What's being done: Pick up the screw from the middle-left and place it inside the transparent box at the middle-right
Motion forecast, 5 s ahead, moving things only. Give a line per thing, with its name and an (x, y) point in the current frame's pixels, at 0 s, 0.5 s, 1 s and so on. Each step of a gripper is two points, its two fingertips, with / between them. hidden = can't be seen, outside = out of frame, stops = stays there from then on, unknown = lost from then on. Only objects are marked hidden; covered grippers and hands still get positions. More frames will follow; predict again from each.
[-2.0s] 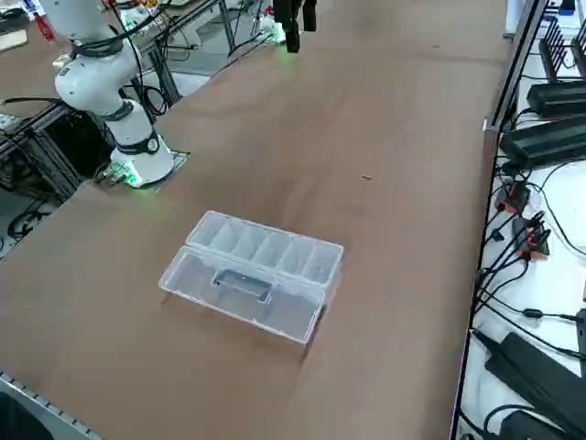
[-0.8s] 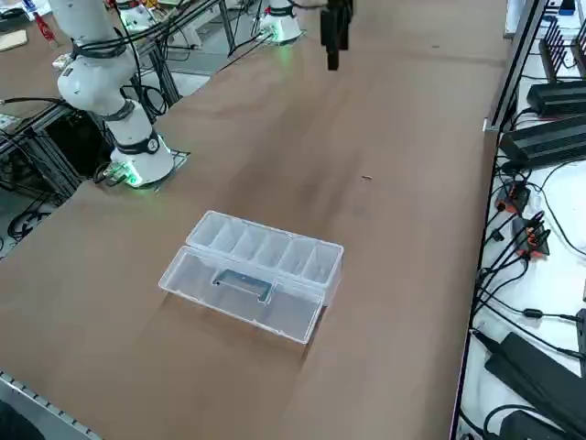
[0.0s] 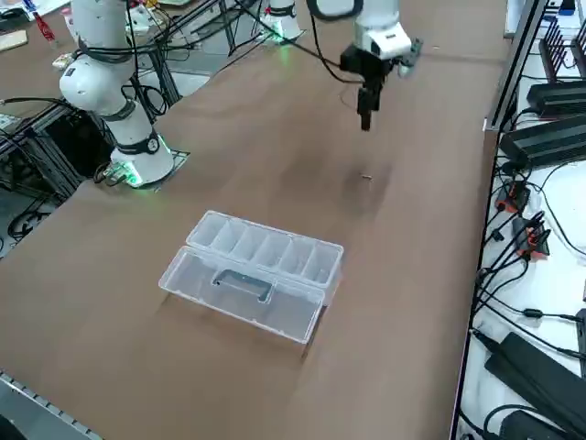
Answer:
gripper: (366, 130)/(375, 111) (381, 151)/(387, 132) (386, 163)/(391, 145) (378, 175)/(383, 157) (373, 181)/(378, 165) (369, 184)/(375, 169) (367, 185)/(372, 172) (367, 185)/(372, 173) (366, 185)/(370, 174) (367, 184)/(370, 175) (369, 181)/(370, 177)

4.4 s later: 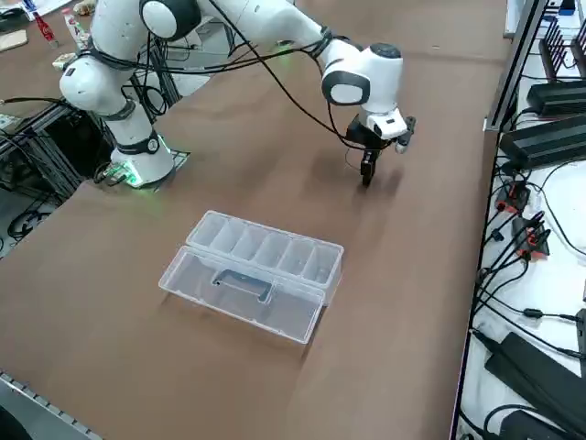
gripper: (367, 184)/(370, 175) (368, 181)/(370, 176) (369, 179)/(370, 178) (370, 179)/(371, 177) (369, 167)/(370, 165) (337, 188)/(338, 187) (292, 229)/(293, 227) (280, 247)/(280, 245) (280, 249)/(282, 242) (279, 254)/(289, 224) (293, 188)/(304, 157)

